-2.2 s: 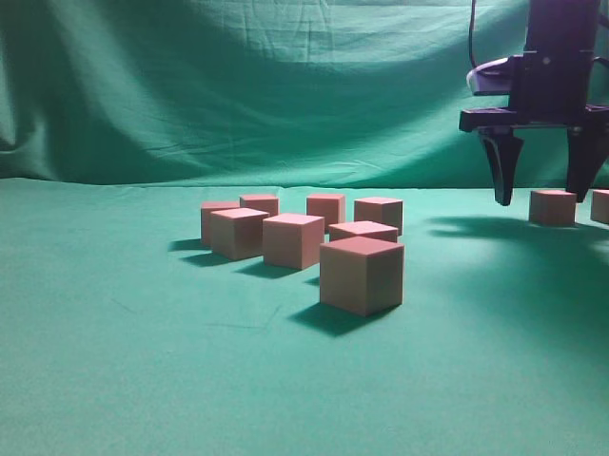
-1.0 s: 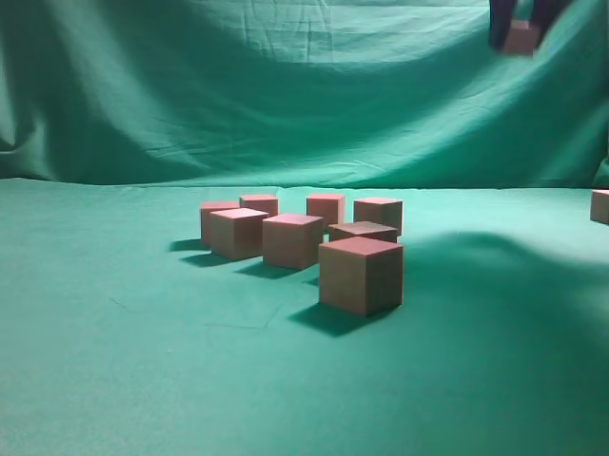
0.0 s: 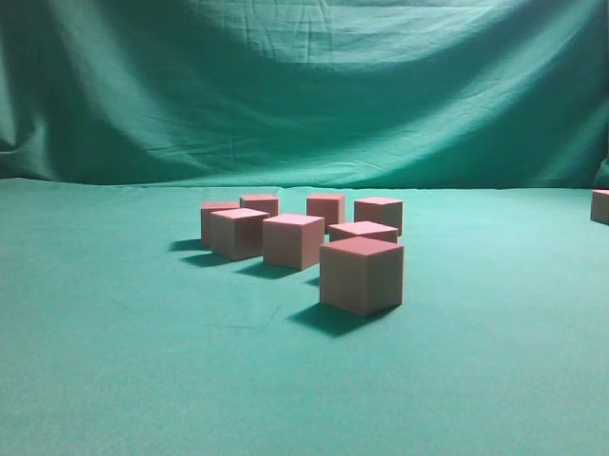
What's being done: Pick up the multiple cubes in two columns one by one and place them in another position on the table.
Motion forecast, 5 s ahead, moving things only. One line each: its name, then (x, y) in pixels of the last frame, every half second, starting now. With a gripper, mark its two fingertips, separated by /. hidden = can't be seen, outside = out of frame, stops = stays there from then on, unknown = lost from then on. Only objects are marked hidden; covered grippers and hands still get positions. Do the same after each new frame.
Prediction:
pink cube: hidden (232, 52) (237, 170) (239, 257) (239, 286) stops
black gripper: outside (208, 75)/(255, 73) (221, 200)/(251, 194) (228, 290)/(249, 279) (219, 334)/(251, 297) (199, 241)/(251, 201) (188, 82)/(246, 82) outside outside (600, 172)/(607, 171) (595, 208)/(607, 206)

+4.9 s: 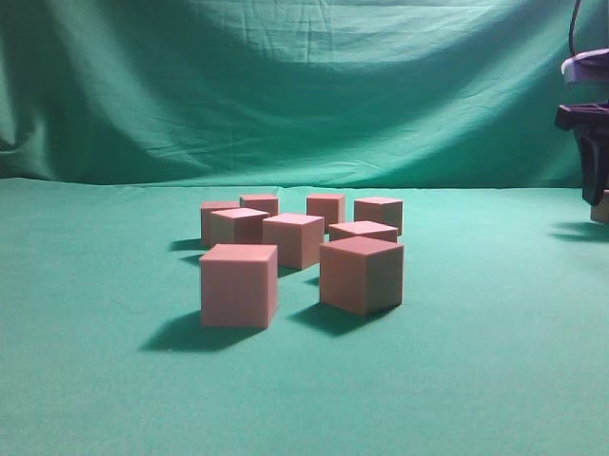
pink cube: (605, 206) hidden hidden (555, 9) hidden hidden hidden (150, 212) (149, 243) (157, 260) (157, 271)
black gripper: (593, 204)/(607, 202) (604, 218)/(607, 216) (560, 93)/(587, 92) (534, 19)/(574, 19) outside outside outside (111, 246)/(189, 222) (112, 278)/(188, 253) (123, 294)/(196, 269) (117, 300)/(204, 270)

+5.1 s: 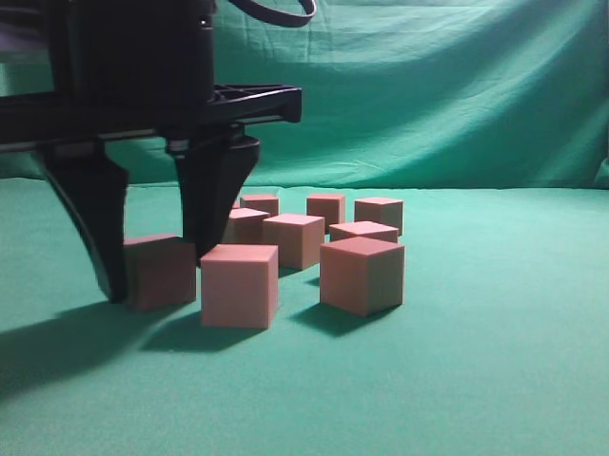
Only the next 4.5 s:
black gripper: (115, 301)/(206, 270) (68, 258)/(222, 213) outside outside outside outside outside outside outside outside

